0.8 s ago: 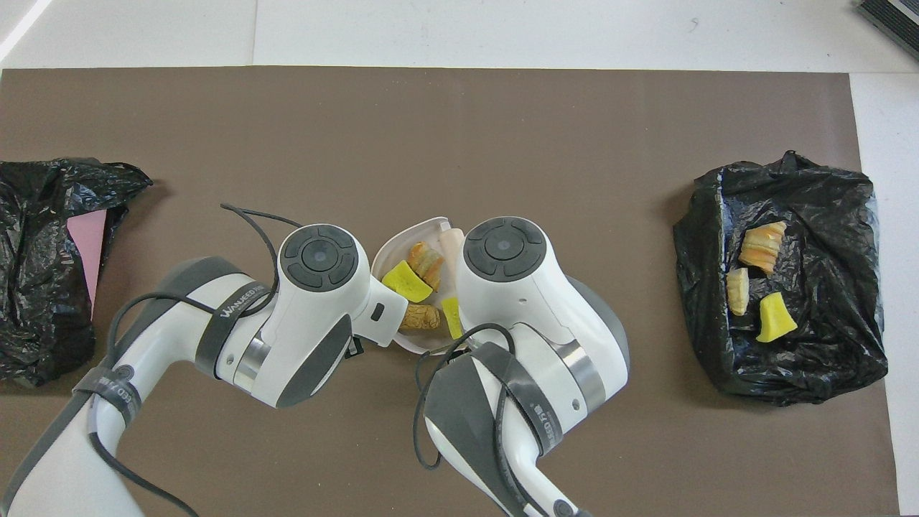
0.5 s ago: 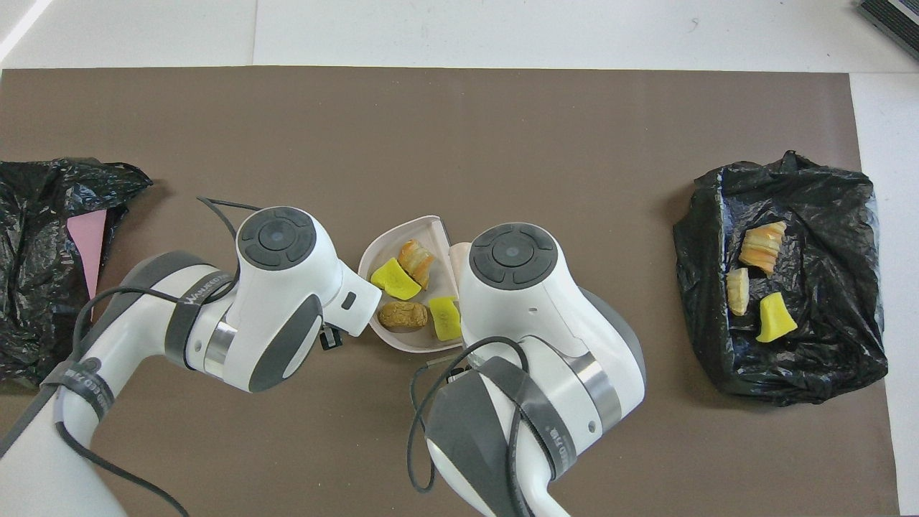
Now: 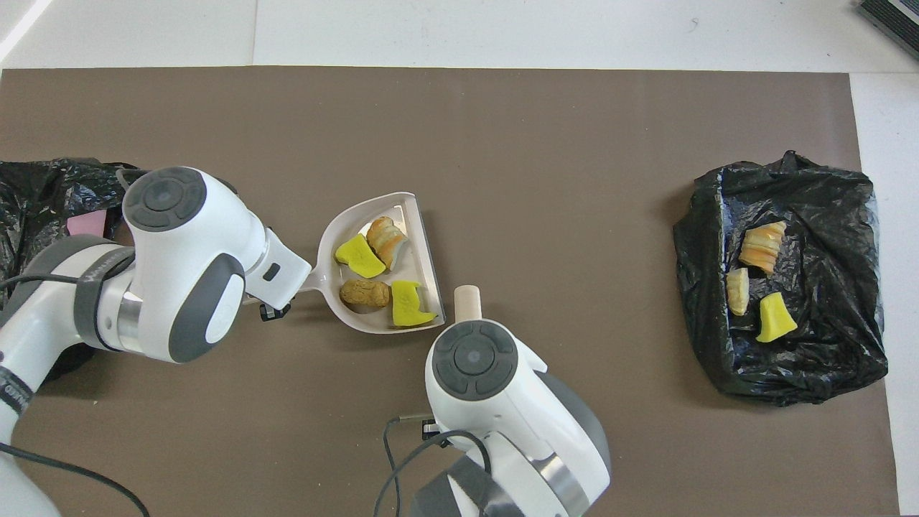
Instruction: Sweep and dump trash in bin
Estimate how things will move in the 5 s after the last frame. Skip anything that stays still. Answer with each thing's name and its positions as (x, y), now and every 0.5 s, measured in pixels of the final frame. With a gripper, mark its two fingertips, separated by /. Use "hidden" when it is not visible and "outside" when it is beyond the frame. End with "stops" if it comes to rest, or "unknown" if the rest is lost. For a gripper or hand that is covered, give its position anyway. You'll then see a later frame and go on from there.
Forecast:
pale pink dustpan: (368, 267) (256, 238) (134, 232) (39, 254) hidden hidden hidden hidden (97, 238) (239, 235) (358, 222)
beige hand brush: (468, 373) (443, 406) (427, 427) stops
yellow sponge wedge: (359, 256) (251, 226) (128, 220) (27, 243) hidden hidden hidden hidden hidden hidden hidden
notched yellow sponge piece: (411, 303) (299, 280) (176, 278) (69, 301) (24, 309) (2, 314) stops
striped croissant piece: (386, 240) (282, 211) (164, 206) (63, 227) hidden (47, 236) (47, 236) (47, 236) hidden hidden (47, 236)
brown nugget: (365, 294) (255, 267) (131, 264) (30, 287) hidden (1, 267) (1, 267) (1, 267) hidden hidden (1, 267)
robot's left gripper: (287, 294)/(284, 276) (172, 248)/(170, 229) (29, 255)/(29, 235) outside outside outside outside outside outside (154, 279)/(143, 261) (314, 285)/(296, 277)
robot's right gripper: (485, 438)/(468, 439) (465, 471)/(448, 471) (435, 484)/(419, 484) (437, 487)/(422, 487) (443, 486)/(417, 486) (448, 461)/(409, 459) (517, 381)/(458, 367) (652, 274)/(593, 271) (786, 225)/(714, 234) (875, 230)/(794, 224) (880, 237)/(796, 226)

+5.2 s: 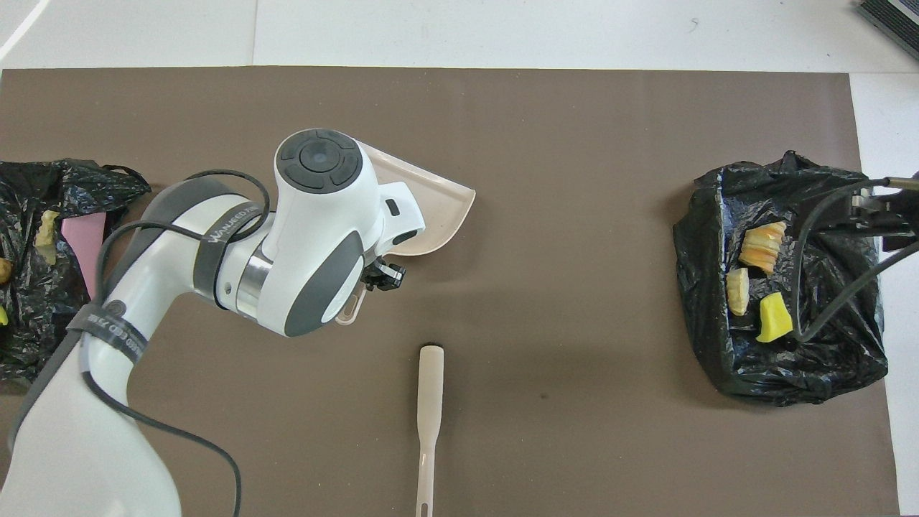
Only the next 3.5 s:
pale pink dustpan: (401, 214) (429, 213) (437, 215) stops
robot's left gripper: (368, 282)/(350, 275) (430, 279)/(413, 276) (405, 247)/(349, 245) (316, 207)/(259, 207) (212, 178)/(148, 174) (122, 194)/(45, 195) (86, 226)/(2, 228) (84, 236)/outside
robot's right gripper: (882, 240)/(799, 228) (879, 252)/(795, 241) (879, 257)/(795, 247) (879, 258)/(795, 247) (878, 258)/(794, 247) (878, 258)/(794, 247) (882, 258)/(797, 247) (886, 258)/(801, 247)

